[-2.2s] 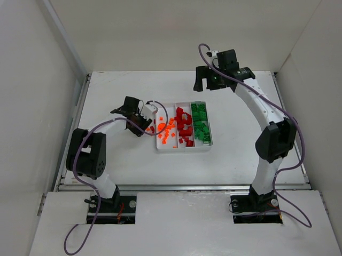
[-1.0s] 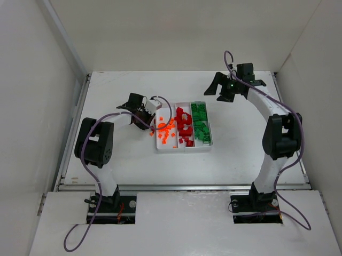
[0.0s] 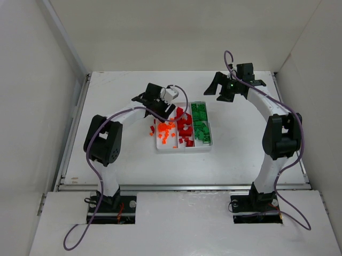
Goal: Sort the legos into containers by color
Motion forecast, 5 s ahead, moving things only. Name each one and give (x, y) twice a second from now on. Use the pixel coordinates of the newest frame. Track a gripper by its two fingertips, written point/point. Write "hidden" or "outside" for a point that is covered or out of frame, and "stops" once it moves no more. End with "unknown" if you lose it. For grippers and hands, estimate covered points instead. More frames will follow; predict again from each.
robot's left gripper: (159, 111)/(167, 118) (150, 107)/(153, 109) (145, 123)/(151, 128) (149, 127)/(154, 132) (151, 126)/(153, 128) (148, 126)/(149, 126) (146, 126)/(148, 127) (147, 124)/(149, 126) (147, 123)/(151, 126) (149, 122)/(150, 123) (150, 113)/(152, 114)

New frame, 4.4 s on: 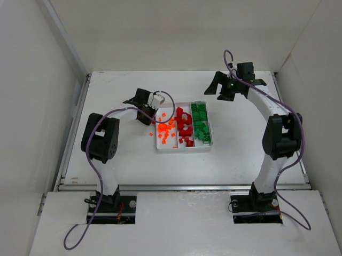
small red lego: (153, 122) hidden hidden hidden (186, 127) stops
robot's left gripper: (149, 122)/(150, 123) (147, 118)/(148, 119) (179, 114)/(180, 115) (183, 119)/(188, 127) (172, 102)/(178, 107) (142, 109)/(147, 111) (146, 121)/(150, 126) (149, 118)/(153, 124) (151, 118)/(154, 123) (152, 120)/(156, 126) (153, 120)/(155, 122)

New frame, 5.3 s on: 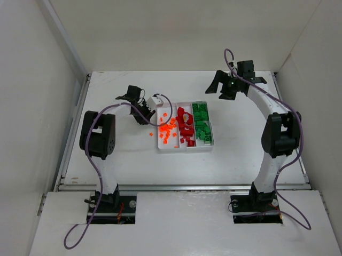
robot's left gripper: (147, 121)/(149, 123) (167, 105)/(168, 107) (181, 109)/(185, 115) (165, 91)/(174, 99) (109, 80)/(124, 87) (119, 95)/(133, 101) (125, 100)/(130, 102) (128, 102)/(130, 103) (145, 99)/(148, 100) (183, 111)/(186, 114) (182, 95)/(191, 108)
robot's right gripper: (206, 92)/(219, 97) (207, 94)/(219, 99) (207, 95)/(220, 100) (207, 94)/(220, 99) (207, 86)/(220, 90) (207, 88)/(220, 92) (208, 88)/(221, 92) (208, 88)/(221, 92) (214, 92)/(229, 95) (213, 101)/(228, 103) (214, 99)/(229, 101)

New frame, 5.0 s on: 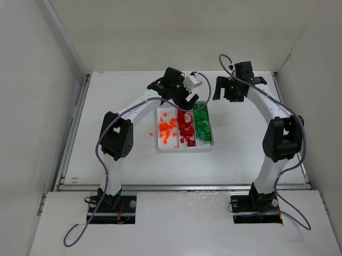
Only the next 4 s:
small orange lego: (151, 134) (151, 134) hidden hidden hidden hidden hidden (164, 112) (164, 112)
robot's left gripper: (182, 95)/(191, 108) (146, 114)/(151, 123) (145, 129)/(152, 135) (147, 129)/(151, 132) (148, 130)/(150, 131) (155, 113)/(157, 115) (159, 109)/(171, 120) (142, 90)/(159, 97) (76, 98)/(95, 93)
robot's right gripper: (214, 99)/(229, 101) (212, 97)/(227, 98) (212, 96)/(227, 98) (212, 96)/(227, 98) (212, 96)/(227, 98) (212, 96)/(227, 98) (212, 97)/(227, 98) (213, 96)/(228, 98) (247, 88)/(263, 94)

